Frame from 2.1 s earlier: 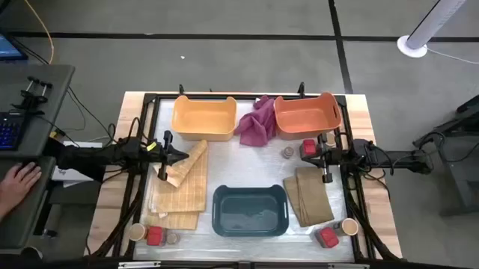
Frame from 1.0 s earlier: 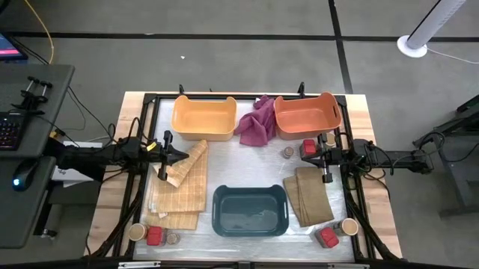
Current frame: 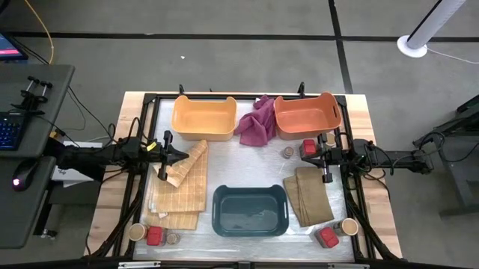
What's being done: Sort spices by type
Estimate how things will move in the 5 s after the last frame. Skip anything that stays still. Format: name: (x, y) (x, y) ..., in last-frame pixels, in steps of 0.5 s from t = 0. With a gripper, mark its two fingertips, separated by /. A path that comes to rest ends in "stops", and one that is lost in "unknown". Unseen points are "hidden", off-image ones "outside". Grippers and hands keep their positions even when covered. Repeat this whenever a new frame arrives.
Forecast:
robot's right gripper: (301, 160)/(301, 160) (301, 160)/(301, 160) (301, 160)/(301, 160) (301, 160)/(301, 160) (332, 117)/(332, 117) (311, 125)/(312, 124) (302, 145)/(316, 140) (301, 151)/(315, 148) (303, 150)/(317, 149) (302, 148)/(315, 146) (302, 157)/(311, 154)

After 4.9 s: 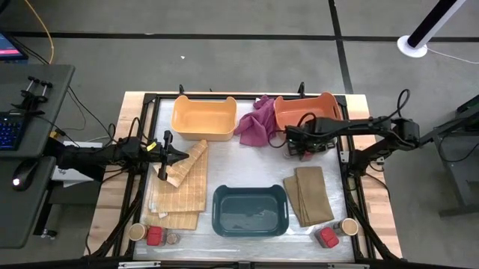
red-capped spice jar: (307, 150) hidden hidden hidden (316, 115) (317, 113) stops
robot's right gripper: (302, 153)/(312, 151) (300, 127)/(310, 124) (316, 109)/(326, 109) (314, 112)/(323, 111) (311, 111)/(323, 109) (314, 105)/(326, 104) (307, 107)/(309, 107) (309, 110)/(309, 110) (313, 113)/(313, 113) (312, 112)/(312, 112) (313, 107)/(313, 107)

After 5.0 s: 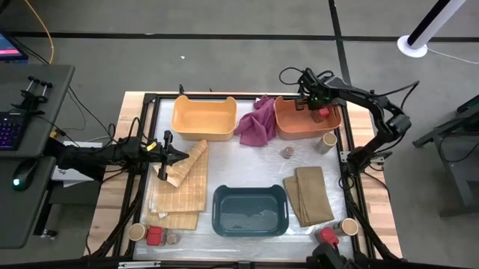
red-capped spice jar: (326, 237) (326, 237) (326, 237) (326, 237) (326, 237) (326, 237) (326, 237) (326, 237) (326, 237) (328, 235) (304, 192)
robot's right gripper: (313, 107)/(313, 107) (314, 107)/(314, 107) (313, 102)/(313, 102) (292, 101)/(292, 101) (276, 151)/(276, 151) (306, 202)/(307, 201) (320, 235)/(331, 225) (321, 240)/(333, 230) (320, 243)/(331, 233) (327, 244)/(332, 234) (294, 198)/(301, 188)

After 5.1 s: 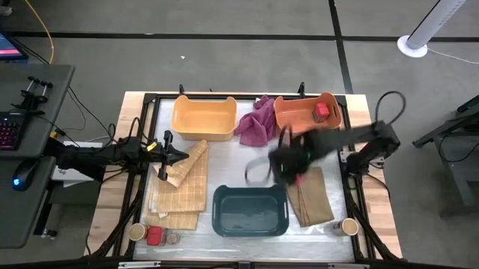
red-capped spice jar: (296, 178) (314, 123) (315, 112) (312, 112) stops
robot's right gripper: (287, 176)/(294, 168) (308, 107)/(318, 104) (306, 113)/(316, 110) (303, 111)/(314, 108) (307, 108)/(319, 104) (296, 103)/(299, 103) (301, 113)/(301, 113) (305, 106)/(305, 106) (303, 101)/(303, 101) (293, 102)/(293, 102) (280, 122)/(280, 122)

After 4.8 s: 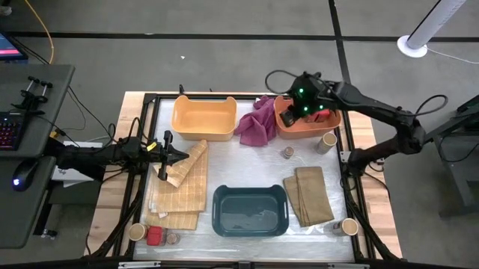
robot's left gripper: (189, 156)/(189, 156) (189, 154)/(189, 154) (187, 151)/(187, 151) (186, 148)/(186, 148) (181, 170)/(181, 170) (159, 222)/(159, 222) (157, 240)/(157, 240) (156, 237)/(156, 237) (154, 236)/(154, 236) (153, 236)/(153, 236) (160, 235)/(160, 235)
robot's right gripper: (284, 115)/(284, 115) (272, 140)/(272, 140) (272, 155)/(272, 155) (266, 158)/(266, 158) (271, 152)/(271, 152) (277, 151)/(277, 151) stops

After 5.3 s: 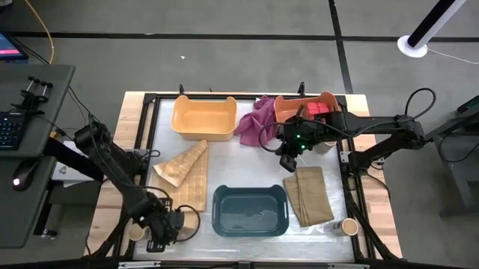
yellow checkered cloth: (178, 189) (179, 182) (179, 177) stops
robot's left gripper: (167, 228)/(167, 228) (171, 213)/(171, 213) (173, 192)/(173, 192) (167, 193)/(167, 193) (162, 198)/(164, 201) (159, 187)/(173, 193) (164, 195)/(179, 198) (162, 198)/(177, 200) (163, 197)/(176, 200) (160, 192)/(168, 195) (168, 186)/(173, 192)

